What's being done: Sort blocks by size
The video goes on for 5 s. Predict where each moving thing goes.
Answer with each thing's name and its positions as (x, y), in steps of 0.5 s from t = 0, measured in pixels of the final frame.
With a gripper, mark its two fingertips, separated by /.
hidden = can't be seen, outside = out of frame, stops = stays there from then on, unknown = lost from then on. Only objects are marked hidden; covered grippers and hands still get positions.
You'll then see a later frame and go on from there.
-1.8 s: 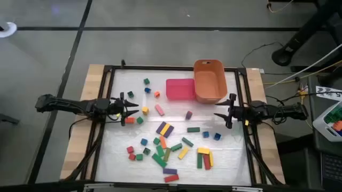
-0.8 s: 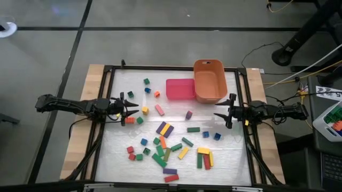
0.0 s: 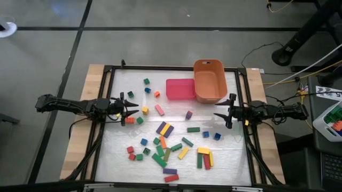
robot's right gripper: (213, 113)/(214, 105) (220, 113)/(220, 104) (217, 126)/(214, 118) (215, 137)/(214, 130) (218, 139)/(218, 132) (216, 138)/(218, 131) (216, 140)/(218, 133) (216, 138)/(217, 134) (206, 122)/(206, 117) (208, 91)/(208, 86) (210, 84)/(210, 79)

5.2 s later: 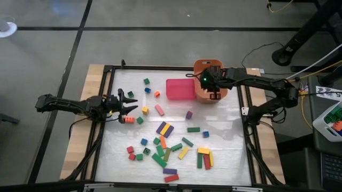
robot's left gripper: (138, 102)/(138, 106) (140, 105)/(141, 110) (141, 103)/(142, 109) (143, 104)/(144, 110) (147, 103)/(147, 110) (149, 105)/(149, 111) (147, 106)/(146, 111) (147, 108)/(145, 113) (147, 107)/(145, 113) (146, 108)/(145, 113) (148, 109)/(147, 112)
robot's right gripper: (210, 85)/(210, 80) (208, 86)/(208, 77) (206, 89)/(206, 80) (202, 91)/(202, 82) stops

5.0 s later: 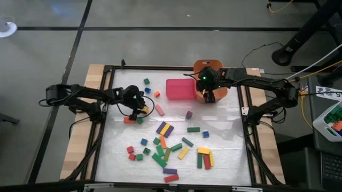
yellow rectangular block: (145, 109) (158, 98) (172, 89) (173, 91) stops
robot's left gripper: (148, 109)/(147, 112) (162, 97)/(162, 100) (175, 86)/(176, 90) (177, 82)/(179, 87) (176, 83)/(178, 89) (177, 86)/(178, 92) stops
robot's right gripper: (201, 93)/(200, 84) (194, 104)/(192, 94) (190, 117)/(190, 107) (187, 121)/(187, 111) (187, 120)/(189, 111) (190, 118)/(192, 110) (189, 118)/(191, 109) (188, 118)/(191, 109) (189, 115)/(190, 111) (184, 115)/(185, 113) (182, 99)/(182, 97)

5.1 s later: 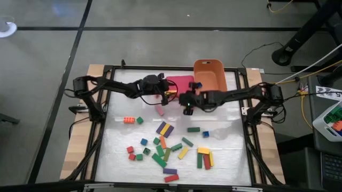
small orange toy brick: (157, 94) hidden hidden hidden hidden hidden hidden hidden (217, 90) stops
robot's left gripper: (175, 86)/(176, 92) (166, 88)/(167, 94) (163, 91)/(164, 96) (157, 89)/(159, 94) (156, 90)/(159, 95) (161, 94)/(162, 95) (184, 89)/(184, 90) (204, 78)/(204, 80) (202, 76)/(204, 81) (184, 79)/(186, 84) (168, 86)/(169, 91)
robot's right gripper: (183, 96)/(184, 94) (178, 92)/(178, 89) (183, 82)/(183, 80) (182, 84)/(183, 79) (186, 82)/(187, 76) (192, 105)/(191, 99) (197, 116)/(195, 111) (201, 121)/(199, 116) (203, 122)/(200, 117) (201, 119)/(196, 116) (195, 112)/(190, 110)

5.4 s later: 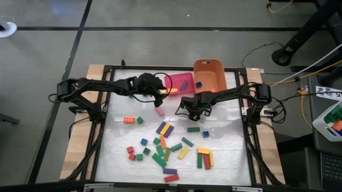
robot's left gripper: (167, 89)/(168, 94) (167, 89)/(168, 94) (167, 90)/(168, 95) (159, 89)/(161, 94) (156, 95)/(157, 100) (161, 103)/(160, 108) (162, 110)/(160, 115) (163, 110)/(160, 115) (163, 111)/(162, 113) (177, 104)/(177, 106) (179, 83)/(180, 87)
robot's right gripper: (195, 109)/(190, 107) (194, 109)/(189, 107) (194, 109)/(192, 108) (179, 101)/(177, 100) (175, 84)/(173, 82) (178, 81)/(176, 79) (192, 89)/(190, 87) (193, 98)/(191, 95) (195, 116)/(193, 113) (195, 130)/(193, 127) (195, 128)/(194, 126)

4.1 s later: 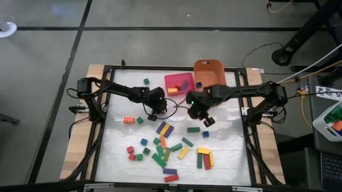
green rectangular block: (193, 130) (193, 130) (193, 130) hidden hidden hidden hidden hidden hidden hidden (175, 86)
robot's left gripper: (165, 110)/(165, 112) (179, 100)/(179, 102) (178, 81)/(179, 84) (177, 79)/(178, 84) (173, 83)/(174, 89) (172, 84)/(173, 89) (163, 86)/(164, 91) (153, 98)/(153, 104) (138, 109)/(140, 114) (137, 114)/(140, 119) (139, 115)/(142, 120)
robot's right gripper: (195, 120)/(193, 117) (194, 130)/(193, 128) (195, 128)/(193, 125) (192, 127)/(190, 124) (192, 129)/(190, 126) (193, 132)/(191, 128) (194, 134)/(191, 126) (190, 127)/(189, 124) (178, 96)/(177, 93) (176, 81)/(175, 75) (178, 84)/(177, 77)

